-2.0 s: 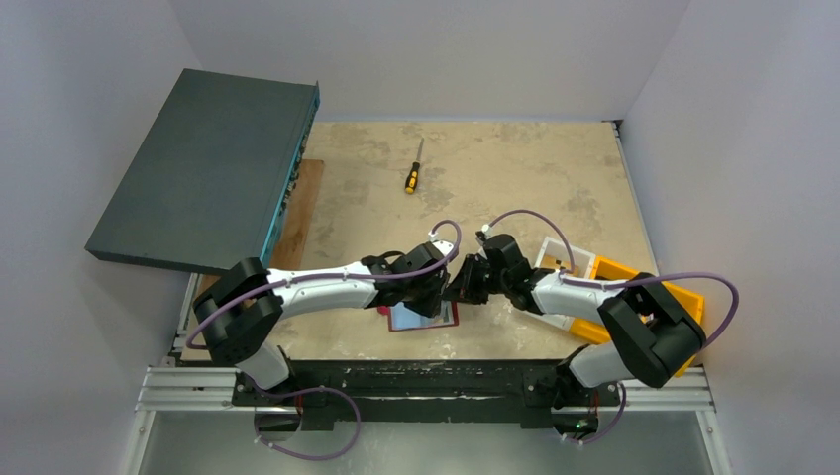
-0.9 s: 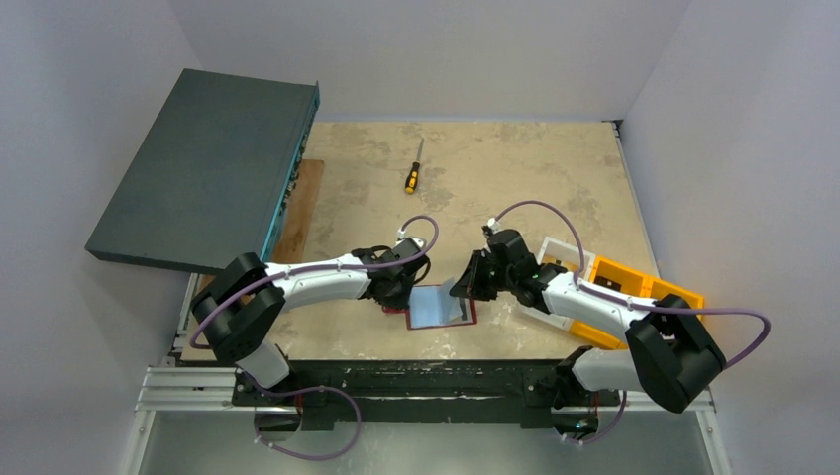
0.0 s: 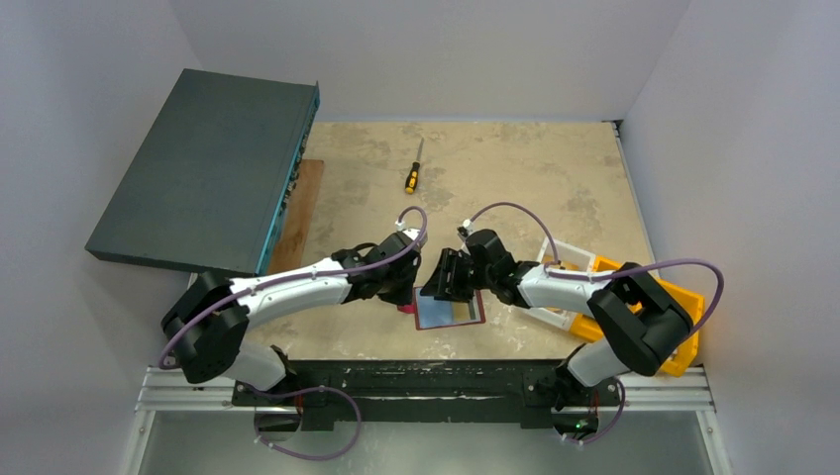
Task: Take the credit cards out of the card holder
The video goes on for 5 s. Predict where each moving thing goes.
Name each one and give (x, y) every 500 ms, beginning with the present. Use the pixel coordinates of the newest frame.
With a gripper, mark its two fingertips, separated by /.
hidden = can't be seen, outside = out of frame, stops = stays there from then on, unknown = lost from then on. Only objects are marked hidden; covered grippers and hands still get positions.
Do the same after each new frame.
red card holder: (449, 306) (449, 306) (449, 306) (448, 306) (448, 306) (444, 305) (434, 304) stops
gold credit card with black stripe: (463, 304) (463, 304) (462, 303) (461, 303) (460, 303) (457, 303) (447, 303) (445, 303) stops
robot's left gripper: (411, 298)/(411, 299) (410, 299)/(412, 300) (439, 292)/(442, 293) (449, 305)/(452, 305) (437, 308)/(440, 309) (431, 305)/(434, 306) (426, 304)/(431, 305) (432, 302)/(438, 302) (429, 308)/(435, 307) (431, 307)/(437, 307) (428, 308)/(430, 308)
robot's right gripper: (421, 292)/(433, 296) (424, 284)/(439, 288) (466, 279)/(477, 285) (470, 291)/(476, 294) (468, 293)/(473, 295) (461, 296)/(467, 298) (454, 297)/(458, 298) (451, 297)/(454, 297) stops

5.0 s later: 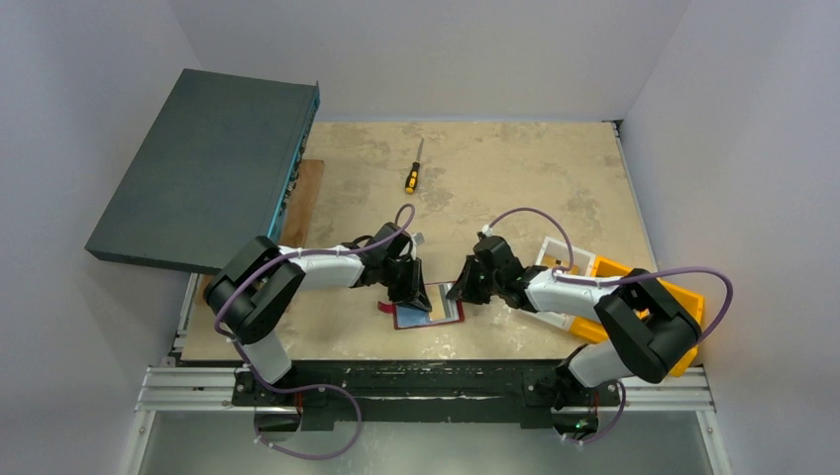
robot's left gripper: (429, 308)/(431, 308) (425, 306)/(426, 306) (421, 304)/(422, 304) (420, 302)/(423, 301) (424, 301)/(427, 299) (425, 300)/(428, 299) (424, 298)/(425, 297) (420, 296)/(420, 296) (419, 298)/(419, 298) (420, 298)/(421, 298) (409, 298)/(413, 297)

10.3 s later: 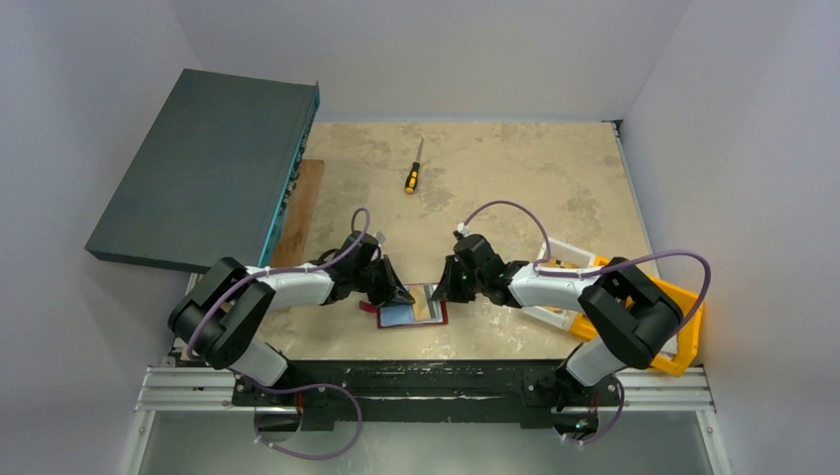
gold credit card with black stripe: (421, 303) (420, 303) (415, 304) (405, 305) (390, 306) (386, 287) (400, 250) (408, 246) (423, 240) (473, 233) (523, 264)
robot's left gripper: (413, 301)/(414, 300) (412, 301)/(413, 300) (406, 300)/(406, 300) (396, 302)/(396, 302) (384, 301)/(385, 301) (379, 286)/(380, 286) (390, 246)/(390, 246) (399, 238)/(399, 238) (385, 244)/(403, 235) (381, 262)/(409, 260) (382, 265)/(410, 264)
robot's right gripper: (434, 297)/(435, 297) (429, 297)/(434, 298) (426, 296)/(431, 297) (425, 296)/(430, 297) (425, 296)/(430, 297) (417, 280)/(432, 281) (409, 238)/(423, 239) (404, 236)/(406, 237) (412, 237)/(412, 237) (482, 230)/(484, 230) (556, 260)/(557, 261)

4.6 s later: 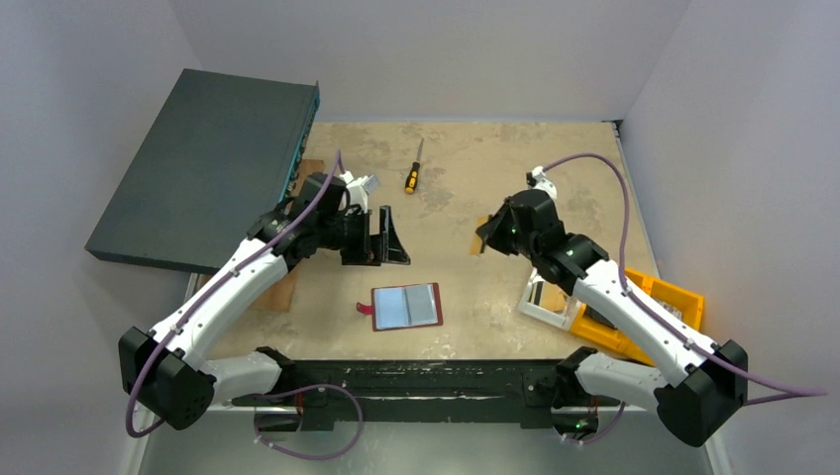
gold credit card with black stripe: (480, 235) (530, 269) (553, 294) stops
robot's left gripper: (381, 262)/(408, 260) (382, 265)/(410, 264) (382, 266)/(412, 265) (393, 278)/(423, 282) (410, 294)/(434, 305) (410, 297)/(432, 308) (416, 300)/(424, 303) (411, 297)/(413, 297) (425, 297)/(427, 298) (423, 297)/(430, 299) (397, 290)/(408, 293)
robot's right gripper: (480, 229)/(482, 230) (556, 259)/(557, 260) (551, 264)/(574, 276) (519, 231)/(555, 249) (494, 221)/(524, 238) (490, 227)/(519, 243) (489, 227)/(518, 244) (455, 254)/(477, 263) (429, 277)/(445, 282) (426, 285)/(434, 288) (411, 282)/(424, 286)

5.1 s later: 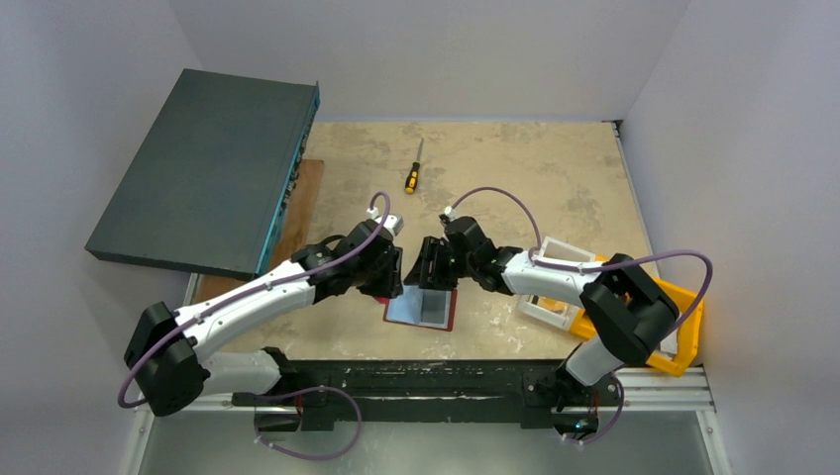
robot's left gripper: (390, 288)/(401, 290) (382, 289)/(392, 291) (391, 291)/(399, 293) (411, 294)/(416, 295) (402, 299)/(404, 300) (391, 305)/(393, 305) (396, 295)/(404, 296) (416, 304)/(419, 304) stops
robot's right gripper: (405, 282)/(418, 285) (385, 293)/(399, 296) (383, 279)/(398, 282) (414, 283)/(420, 285) (415, 292)/(418, 293) (414, 291)/(418, 292) (426, 283)/(438, 286) (438, 299)/(447, 301) (436, 300)/(444, 301) (433, 299)/(441, 301) (418, 293)/(425, 296)

